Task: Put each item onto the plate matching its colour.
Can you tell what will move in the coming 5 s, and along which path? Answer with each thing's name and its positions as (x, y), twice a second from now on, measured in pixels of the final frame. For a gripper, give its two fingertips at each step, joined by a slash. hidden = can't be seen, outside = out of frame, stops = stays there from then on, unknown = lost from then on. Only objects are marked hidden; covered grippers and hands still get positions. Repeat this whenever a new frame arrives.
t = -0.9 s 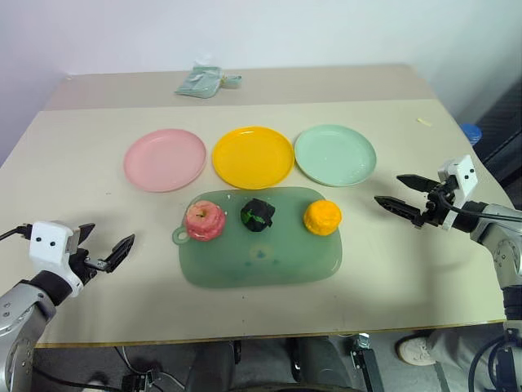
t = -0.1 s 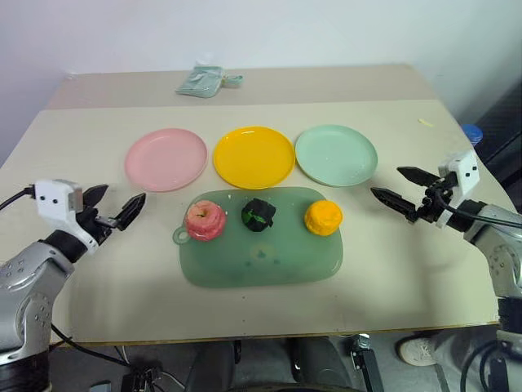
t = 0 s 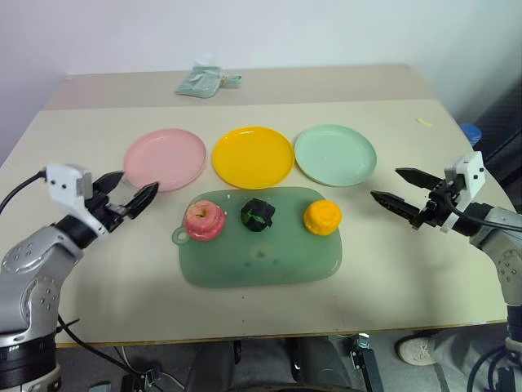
pink apple: (205, 220) (205, 220) (163, 171) (157, 157) (158, 157) (158, 157) (146, 119) (137, 128) (133, 135) stops
pink plate: (165, 160) (165, 160) (156, 143) (144, 127) (145, 127) (145, 127) (145, 127) (145, 127) (140, 129) stops
dark mangosteen with green leaves: (258, 215) (258, 215) (258, 215) (258, 215) (258, 215) (258, 215) (258, 215) (258, 215) (254, 215) (267, 206) (295, 184)
left gripper: (124, 171)/(159, 182) (197, 203)/(214, 234) (150, 163)/(176, 178) (139, 145)/(170, 152) (125, 118)/(160, 122) (140, 144)/(169, 151) (126, 115)/(156, 117) (118, 121)/(147, 121) (145, 171)/(170, 186) (169, 205)/(192, 230) (182, 214)/(204, 243)
right gripper: (395, 170)/(370, 192) (337, 205)/(323, 243) (325, 207)/(312, 243) (308, 194)/(292, 232) (305, 190)/(289, 226) (306, 188)/(289, 224) (307, 187)/(290, 223) (306, 184)/(289, 220) (283, 178)/(264, 215) (272, 174)/(254, 209) (301, 160)/(280, 182)

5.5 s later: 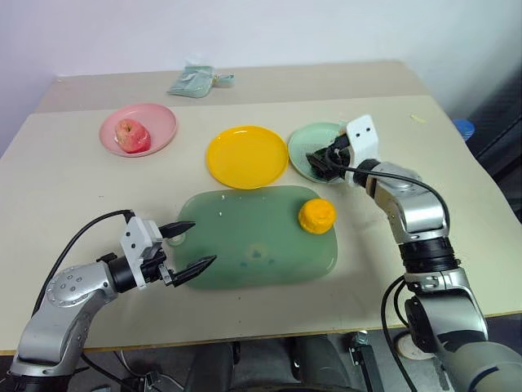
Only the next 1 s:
yellow-orange citrus fruit: (317, 216) (310, 205) (281, 174)
left gripper: (196, 223)/(217, 256) (193, 219)/(215, 252) (182, 209)/(206, 239)
right gripper: (329, 145)/(306, 154) (322, 156)/(298, 178) (290, 162)/(270, 186)

